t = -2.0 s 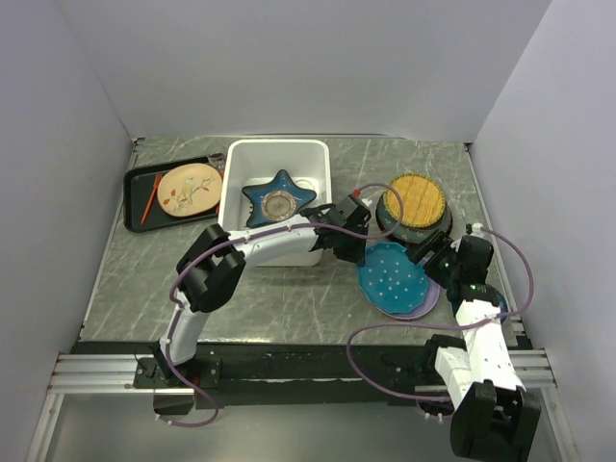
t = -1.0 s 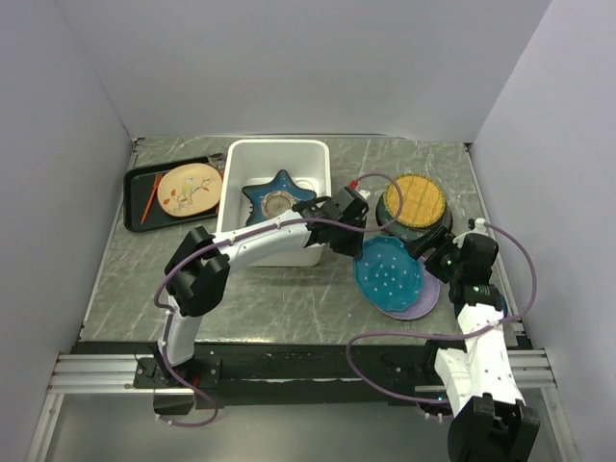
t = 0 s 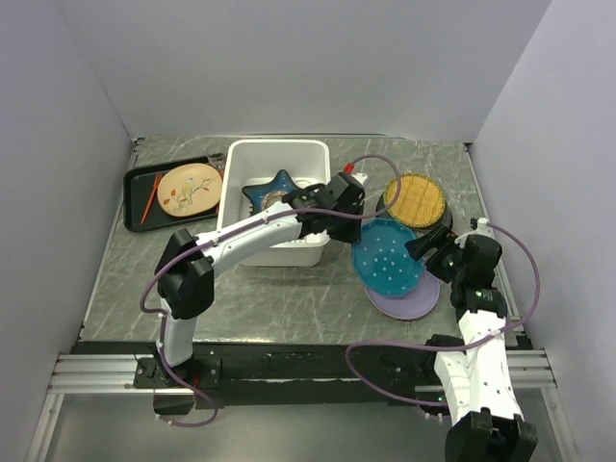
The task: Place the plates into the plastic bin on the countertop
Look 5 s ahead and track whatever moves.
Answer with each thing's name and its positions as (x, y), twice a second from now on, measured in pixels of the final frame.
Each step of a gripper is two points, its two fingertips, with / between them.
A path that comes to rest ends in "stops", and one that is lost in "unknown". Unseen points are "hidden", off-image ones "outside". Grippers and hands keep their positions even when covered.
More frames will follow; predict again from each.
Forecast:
blue polka-dot plate: (387, 257) (368, 230) (354, 210) (337, 201) (318, 193) (293, 186) (284, 181) (283, 187) (285, 197) (285, 204) (284, 207)
robot's left gripper: (357, 239)/(359, 240) (338, 218)/(341, 218) (321, 197)/(323, 197) (304, 191)/(307, 191) (283, 184)/(286, 184) (260, 180)/(263, 180) (249, 177)/(252, 176) (249, 179)/(251, 178) (253, 194)/(256, 194) (255, 199)/(258, 199) (247, 201)/(263, 196)

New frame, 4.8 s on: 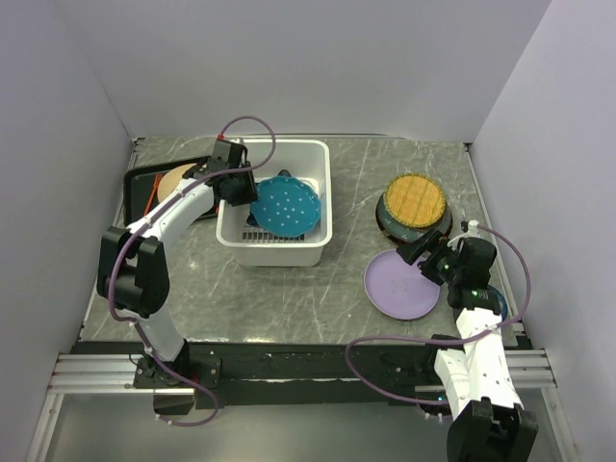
robot's left gripper: (251, 201)/(260, 199) (244, 198)/(267, 191) (244, 172)/(271, 164) (273, 175)/(299, 173) (316, 199)/(341, 202) (352, 225)/(375, 233) (369, 246)/(387, 253) (371, 260)/(384, 265) (368, 263)/(380, 268) (367, 268)/(373, 270) (370, 266)/(370, 266)

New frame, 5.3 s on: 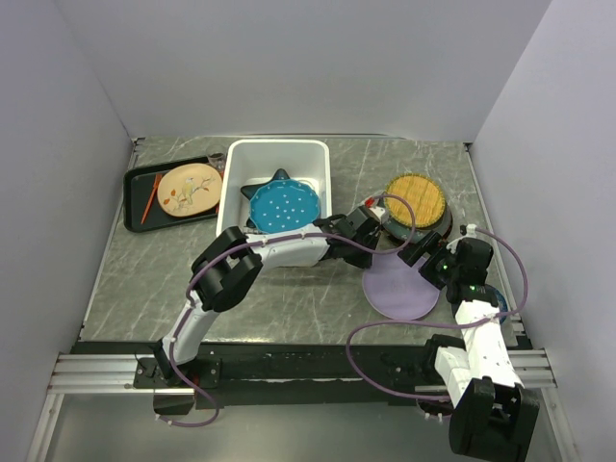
purple plate: (400, 285) (398, 282) (392, 281) (390, 275) (387, 269) (385, 260) (377, 239) (360, 221) (334, 204) (316, 196) (304, 192)
robot's left gripper: (370, 266)/(370, 266) (368, 260)/(368, 260) (362, 262)/(362, 262) (359, 255)/(359, 255) (356, 250)/(356, 250) (353, 242)/(353, 242) (345, 225)/(345, 225) (324, 207)/(324, 207) (292, 194)/(292, 194) (273, 188)/(273, 188) (256, 189)/(256, 189)

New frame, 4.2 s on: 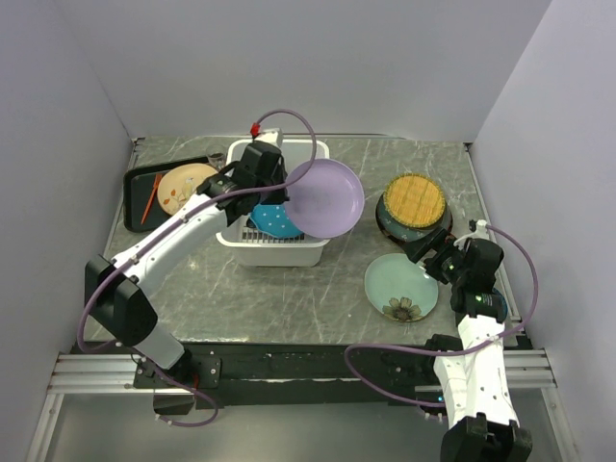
purple plate: (324, 198) (312, 194) (300, 191) (287, 187) (287, 194) (286, 201) (284, 203) stops
robot's left gripper: (285, 192)/(285, 192) (267, 188)/(267, 188) (253, 188)/(253, 188) (249, 187)/(249, 187) (251, 193)/(251, 193) (251, 201)/(251, 201) (248, 204)/(250, 203) (239, 206)/(264, 200) (234, 189)/(263, 181) (248, 184)/(276, 178) (280, 190)/(307, 190)

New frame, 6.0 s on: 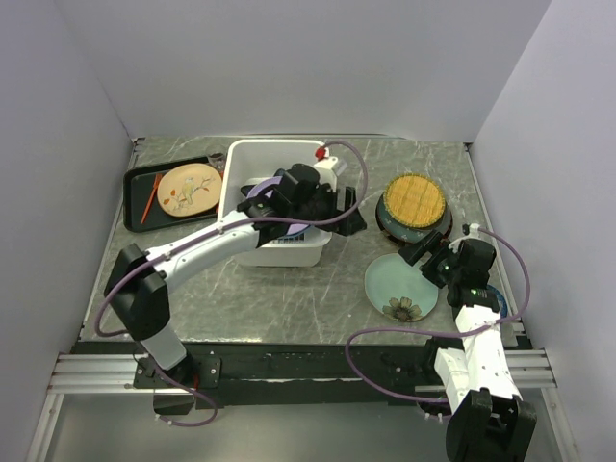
green flower plate: (401, 288) (401, 288) (401, 288) (401, 288) (401, 288) (406, 289) (408, 290) (403, 287) (397, 283) (391, 280) (385, 277)
robot's left gripper: (341, 218)/(365, 225) (362, 238)/(384, 245) (366, 257)/(389, 264) (362, 269)/(382, 274) (364, 275)/(383, 279) (370, 280)/(376, 281) (375, 277)/(376, 277) (372, 272)/(372, 272) (367, 268)/(367, 268) (363, 262)/(363, 262) (359, 259)/(359, 259)
robot's right gripper: (401, 250)/(420, 266) (407, 253)/(427, 271) (412, 256)/(432, 276) (414, 257)/(433, 277) (412, 253)/(431, 272) stops

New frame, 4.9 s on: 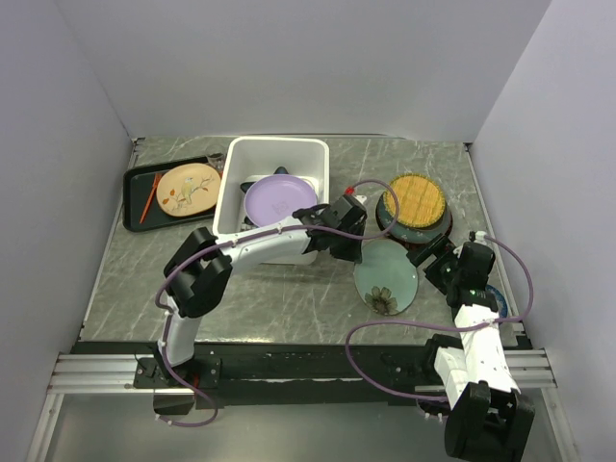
green flower plate: (386, 277) (379, 273) (373, 271) (370, 264) (370, 255) (366, 239) (354, 224) (337, 209) (319, 197) (302, 192) (287, 187)
robot's left gripper: (359, 259)/(359, 259) (355, 255)/(355, 255) (351, 252)/(351, 252) (348, 246)/(349, 246) (350, 238)/(350, 238) (343, 223)/(344, 223) (329, 203)/(330, 204) (309, 197)/(309, 197) (284, 186)/(285, 186) (266, 180)/(266, 180) (255, 180)/(255, 179)

